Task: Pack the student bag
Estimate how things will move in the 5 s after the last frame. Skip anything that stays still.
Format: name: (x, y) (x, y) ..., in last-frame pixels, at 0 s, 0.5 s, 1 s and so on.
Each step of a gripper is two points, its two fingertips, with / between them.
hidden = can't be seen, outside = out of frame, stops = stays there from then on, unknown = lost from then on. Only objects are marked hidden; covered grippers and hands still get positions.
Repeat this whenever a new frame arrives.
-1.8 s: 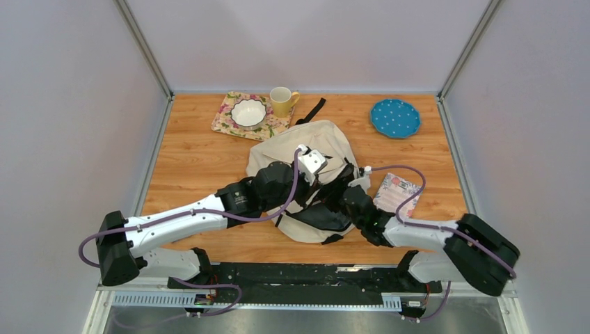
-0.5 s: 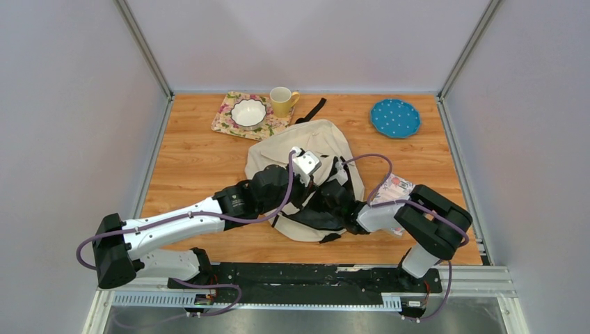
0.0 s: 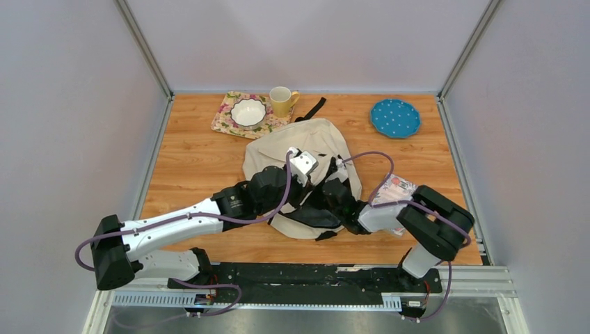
floral book: (392, 203) (393, 203) (392, 205) (392, 205) (392, 205) (392, 205) (391, 202) (391, 198) (390, 192) (374, 177) (345, 172)
robot's left gripper: (314, 186)/(314, 186) (301, 198)/(302, 199) (294, 195)/(308, 208) (345, 186)/(358, 201) (369, 198)/(381, 208) (369, 208)/(381, 215) (369, 207)/(381, 212) (369, 206)/(379, 211) (369, 207)/(380, 213) (326, 166)/(340, 172) (325, 162)/(336, 165)
robot's right gripper: (295, 189)/(303, 192) (330, 198)/(346, 204) (379, 183)/(402, 194) (404, 184)/(424, 205) (403, 201)/(416, 225) (396, 202)/(407, 225) (397, 205)/(404, 218) (393, 200)/(397, 208) (396, 204)/(398, 206) (382, 182)/(383, 184) (353, 183)/(354, 183)

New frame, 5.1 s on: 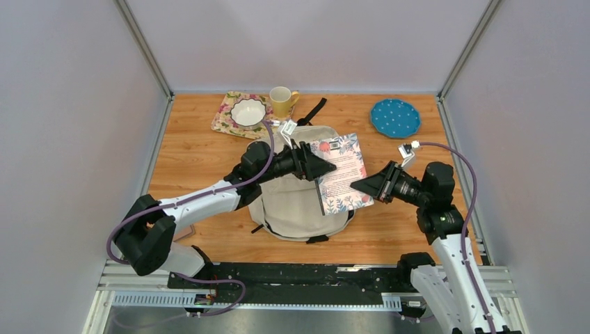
floral book: (342, 173) (327, 173) (291, 171) (278, 176) (284, 183) (286, 184) (285, 185) (296, 182) (300, 184) (301, 188) (306, 182)
robot's left gripper: (325, 162)/(335, 166) (321, 165)/(324, 167) (276, 159)/(281, 160) (263, 176)/(268, 177) (277, 177)/(281, 178) (276, 176)/(280, 176) (276, 178)/(280, 178) (285, 177)/(288, 177) (290, 179)/(290, 178) (291, 182)/(291, 181) (293, 178)/(298, 180)
robot's right gripper: (352, 183)/(353, 184) (356, 174)/(370, 182) (355, 199)/(369, 210) (353, 201)/(364, 210) (355, 192)/(366, 200) (356, 190)/(366, 197) (350, 198)/(359, 204) (321, 216)/(331, 224) (314, 204)/(322, 215) (315, 197)/(315, 199) (320, 194)/(321, 195)

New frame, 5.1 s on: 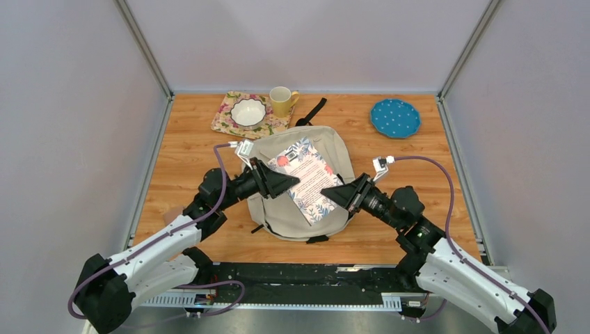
floral book: (307, 181) (340, 182) (368, 184) (374, 189) (380, 193) (380, 195) (380, 196) (380, 196) (380, 197) (385, 200) (362, 220)
robot's left gripper: (293, 176)/(298, 178) (291, 183)/(300, 189) (290, 213)/(301, 229) (303, 223)/(309, 245) (309, 225)/(313, 244) (309, 224)/(312, 237) (309, 222)/(314, 242) (308, 223)/(312, 237) (310, 229)/(310, 229) (310, 199)/(310, 199) (311, 178)/(311, 178)
robot's right gripper: (322, 191)/(323, 192) (331, 193)/(333, 194) (381, 195)/(385, 198) (389, 200)/(393, 203) (384, 204)/(388, 207) (384, 206)/(388, 208) (384, 206)/(388, 209) (384, 207)/(388, 210) (384, 207)/(388, 210) (387, 210)/(391, 213) (372, 226)/(375, 229)

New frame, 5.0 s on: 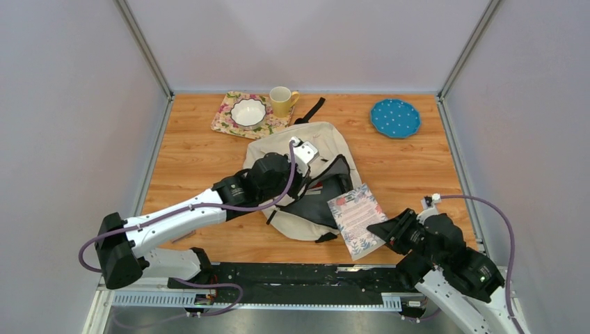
floral book: (360, 221) (327, 209) (322, 199) (310, 185) hidden hidden hidden hidden hidden hidden hidden
robot's left gripper: (311, 178)/(311, 178) (314, 182)/(314, 182) (317, 180)/(317, 180) (315, 181)/(315, 181) (311, 183)/(311, 183) (311, 184)/(311, 184) (309, 189)/(309, 189) (302, 197)/(309, 205) (281, 188)/(295, 200) (253, 189)/(270, 194) (255, 200)/(270, 201)
robot's right gripper: (369, 228)/(372, 231) (336, 213)/(337, 217) (326, 202)/(327, 205) (307, 174)/(310, 178) (314, 189)/(324, 202) (311, 184)/(312, 186) (314, 178)/(322, 188) (358, 201)/(370, 210) (352, 219)/(364, 227) (352, 215)/(360, 221) (356, 212)/(356, 212)

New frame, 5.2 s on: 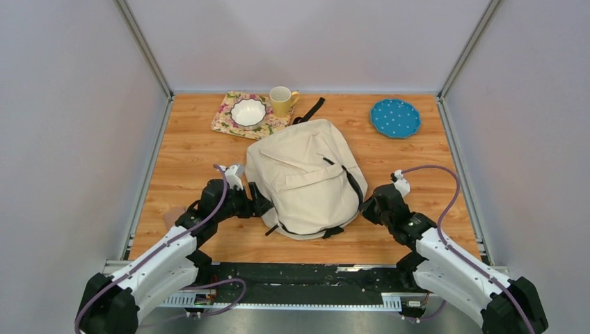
robot's left gripper: (257, 204)/(272, 203) (268, 209)/(280, 204) (268, 210)/(282, 208) (272, 209)/(283, 208) (274, 210)/(282, 209) (253, 217)/(270, 215) (246, 217)/(264, 214) (241, 217)/(260, 215) (243, 216)/(261, 215) stops
robot's right gripper: (360, 206)/(360, 206) (360, 201)/(361, 201) (358, 197)/(358, 197) (354, 192)/(360, 194) (343, 202)/(354, 206) (305, 221)/(316, 226) (286, 224)/(296, 235) (281, 225)/(288, 233) (284, 227)/(284, 228) (279, 210)/(288, 212) (286, 212)/(297, 212)

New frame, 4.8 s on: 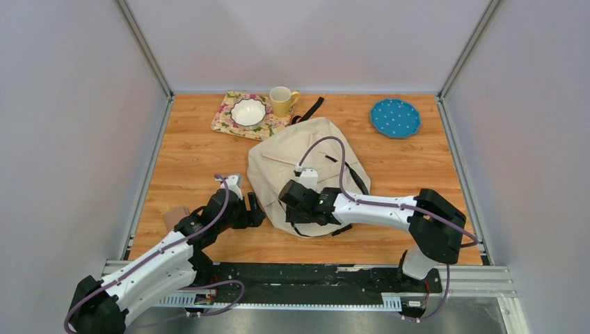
robot's left gripper: (246, 215)/(265, 214) (248, 215)/(266, 214) (254, 215)/(272, 215) (272, 211)/(289, 209) (279, 218)/(294, 215) (285, 218)/(291, 217) (287, 217)/(287, 217) (282, 209)/(282, 209) (283, 201)/(283, 201) (280, 197)/(280, 197) (273, 201)/(273, 201)
robot's right gripper: (288, 215)/(300, 215) (288, 214)/(296, 214) (297, 213)/(297, 213) (299, 216)/(299, 216) (293, 223)/(293, 223) (292, 226)/(293, 226) (300, 223)/(300, 223) (305, 222)/(305, 222) (315, 212)/(315, 212) (313, 210)/(313, 210) (332, 218)/(332, 218)

